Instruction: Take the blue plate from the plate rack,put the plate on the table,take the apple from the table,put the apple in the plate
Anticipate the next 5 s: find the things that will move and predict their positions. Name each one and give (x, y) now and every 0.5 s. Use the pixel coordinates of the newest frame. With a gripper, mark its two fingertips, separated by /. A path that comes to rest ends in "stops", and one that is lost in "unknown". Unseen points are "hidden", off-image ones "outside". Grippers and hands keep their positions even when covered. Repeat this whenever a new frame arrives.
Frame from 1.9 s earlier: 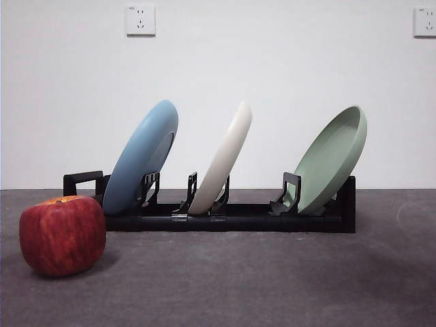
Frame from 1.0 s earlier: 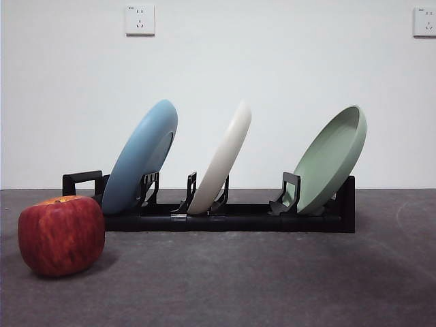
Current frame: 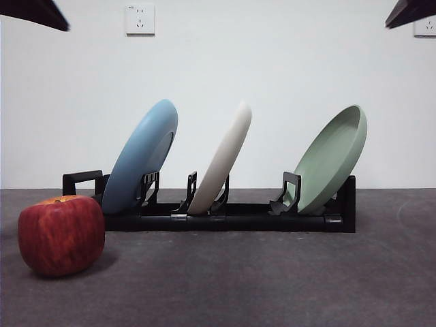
blue plate: (141, 157) (141, 157) (141, 157) (141, 157) (149, 132) (132, 41) (167, 42) (234, 184) (248, 238) (253, 260) (253, 260)
left black gripper: (67, 31)/(69, 26) (123, 63)/(146, 44) (151, 97)/(174, 83) (157, 108)/(173, 102) (166, 86)/(178, 87) outside outside (294, 191)/(304, 200) (295, 188)/(337, 219) outside outside
right black gripper: (385, 24)/(388, 28) (369, 27)/(399, 49) (369, 27)/(399, 50) (369, 27)/(399, 50) (370, 28)/(400, 51) (369, 27)/(399, 50) (368, 25)/(398, 47) (370, 26)/(399, 48) (371, 25)/(400, 48) outside (232, 9)/(258, 22)

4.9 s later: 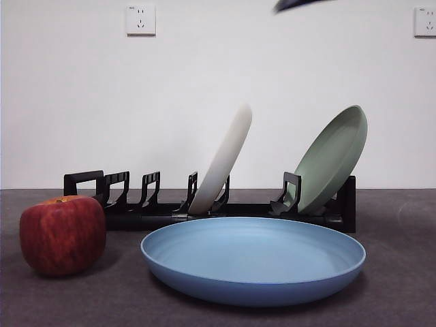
red apple: (63, 236) (63, 236) (63, 233) (83, 167) (129, 78) (210, 155) (246, 213) (243, 231) stops
right black gripper: (255, 0)/(275, 10) (67, 73)/(144, 109) (13, 189)/(100, 193) (40, 158)/(116, 156) (89, 90)/(159, 93) (177, 173)/(240, 163) (216, 234)/(276, 218) (210, 181)/(273, 181) outside outside outside

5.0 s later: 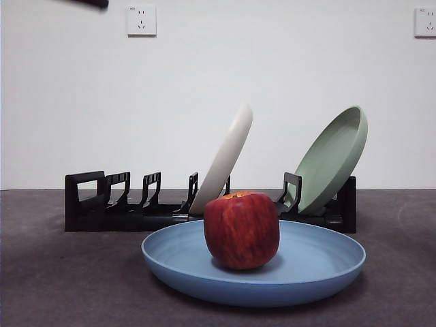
left black gripper: (105, 9)/(108, 2) (104, 21)/(107, 12) outside outside outside outside outside outside outside outside outside

